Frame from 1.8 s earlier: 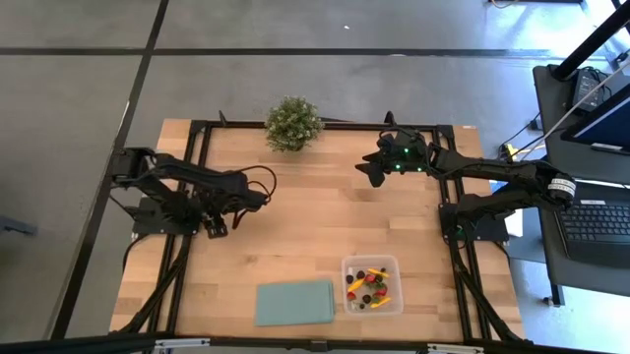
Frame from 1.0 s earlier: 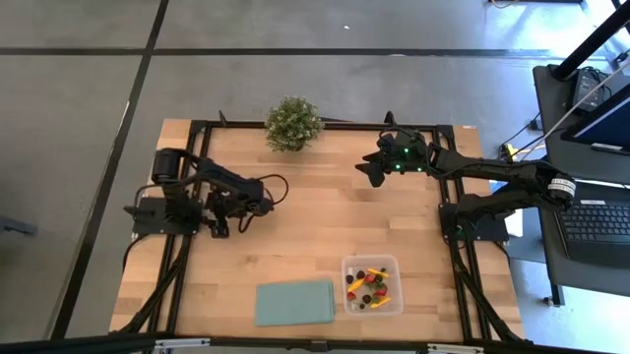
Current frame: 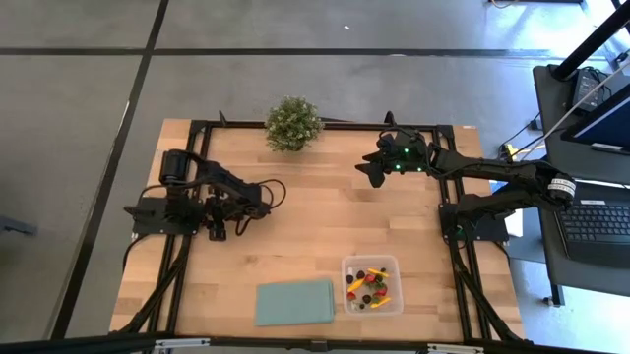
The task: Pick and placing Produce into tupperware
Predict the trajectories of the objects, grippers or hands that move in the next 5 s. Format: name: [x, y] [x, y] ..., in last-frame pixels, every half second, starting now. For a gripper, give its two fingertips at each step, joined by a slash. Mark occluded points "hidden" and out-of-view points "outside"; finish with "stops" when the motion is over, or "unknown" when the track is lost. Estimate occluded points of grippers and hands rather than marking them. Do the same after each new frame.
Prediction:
dark blackberry: [220, 237] [222, 237] [254, 235] [338, 222] [365, 244] [371, 274] [366, 284] [363, 289] [360, 293] stops
robot's left gripper: [203, 215]/[203, 225] [205, 217]/[204, 223] [239, 237]/[240, 242] [340, 221]/[337, 226] [374, 238]/[373, 246] [371, 274]/[371, 280] [370, 277]/[369, 286] [356, 256]/[351, 263] [308, 137]/[311, 150] [242, 126]/[247, 136] [229, 146]/[234, 154]
robot's right gripper: [355, 167]/[362, 158] [355, 167]/[362, 158] [355, 167]/[362, 158] [355, 167]/[362, 158] [356, 168]/[362, 160] [358, 172]/[365, 163] [359, 173]/[366, 164] [358, 187]/[361, 178] [363, 130]/[367, 117] [407, 114]/[417, 102] [411, 141]/[420, 131]

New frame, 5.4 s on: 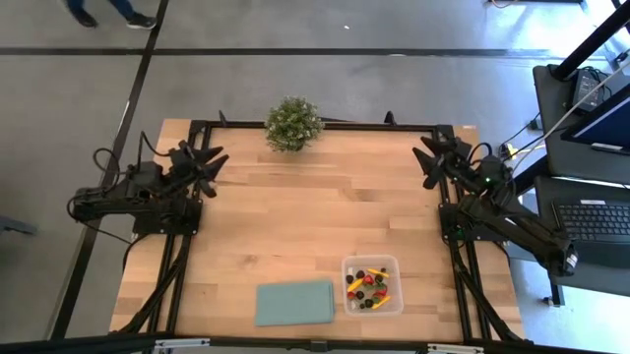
robot's left gripper: [224, 148]/[228, 155] [222, 147]/[227, 155] [223, 148]/[227, 155] [223, 148]/[227, 155] [230, 154]/[232, 161] [238, 161]/[240, 167] [242, 165]/[244, 172] stops
robot's right gripper: [413, 148]/[420, 138] [412, 148]/[420, 138] [412, 148]/[420, 138] [412, 149]/[420, 138] [412, 149]/[420, 138] [412, 149]/[420, 138] [411, 151]/[418, 140] [409, 154]/[416, 142] [402, 162]/[409, 151] stops

